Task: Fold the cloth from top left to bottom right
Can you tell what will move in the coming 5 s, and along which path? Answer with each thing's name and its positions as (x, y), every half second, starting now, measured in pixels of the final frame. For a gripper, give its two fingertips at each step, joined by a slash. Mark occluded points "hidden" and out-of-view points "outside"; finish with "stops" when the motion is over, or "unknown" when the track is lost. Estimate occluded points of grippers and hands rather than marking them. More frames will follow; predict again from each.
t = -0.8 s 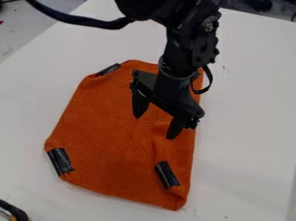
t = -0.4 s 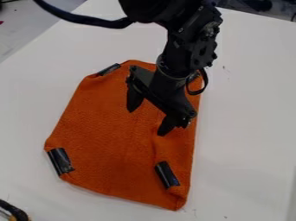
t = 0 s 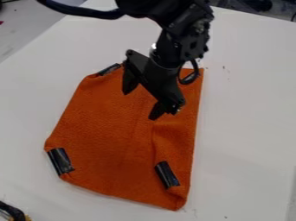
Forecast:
orange cloth with black tape: (132, 132) (132, 132) (132, 132) (129, 129) (128, 127) (128, 127) (128, 127) (127, 126) (123, 120) (118, 115) (117, 111)
black robot gripper: (125, 94)/(151, 119) (97, 63)/(119, 84) (92, 53)/(108, 74) (96, 54)/(106, 70) (98, 59)/(105, 68) (93, 53)/(103, 67) (92, 39)/(105, 60) (97, 46)/(109, 65) (98, 51)/(107, 62) (100, 55)/(104, 60) (109, 54)/(114, 58)

